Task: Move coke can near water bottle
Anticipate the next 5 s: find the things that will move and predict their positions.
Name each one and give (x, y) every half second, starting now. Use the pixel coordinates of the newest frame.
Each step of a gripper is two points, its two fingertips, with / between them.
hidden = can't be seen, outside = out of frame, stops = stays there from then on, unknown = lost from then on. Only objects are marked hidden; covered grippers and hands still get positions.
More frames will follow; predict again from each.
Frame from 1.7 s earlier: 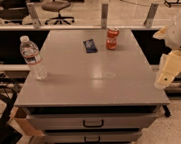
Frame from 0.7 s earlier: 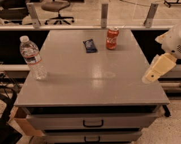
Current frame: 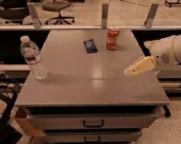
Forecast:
robot gripper: (126, 73)/(145, 43) (124, 65)/(147, 37) (122, 57)/(148, 30) (118, 51)/(147, 27) (110, 51)/(136, 33) (106, 50)/(131, 34) (106, 48)/(131, 32) (106, 45)/(131, 30) (104, 40)/(129, 28) (104, 37)/(123, 27) (104, 34)/(118, 27)

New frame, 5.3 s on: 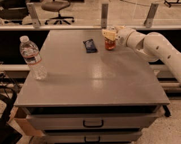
red coke can: (111, 39) (110, 39) (111, 37) (113, 33) (115, 31) (114, 34) (107, 46) (94, 53) (79, 59) (66, 67) (56, 71)
robot gripper: (103, 32)/(114, 27) (104, 31)/(114, 27) (104, 30)/(115, 25) (106, 26)/(117, 21) (108, 23)/(118, 17) (106, 27)/(117, 20) (98, 39)/(110, 31) (84, 47)/(97, 37) (66, 53)/(80, 42) (52, 61)/(66, 49) (42, 67)/(56, 54)

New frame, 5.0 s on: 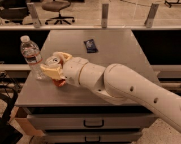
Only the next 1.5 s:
red coke can: (56, 71) (51, 73) (50, 73) (48, 74)
robot gripper: (42, 67)/(56, 54) (37, 69)/(50, 56) (36, 69)/(48, 56) (32, 72)/(46, 57)

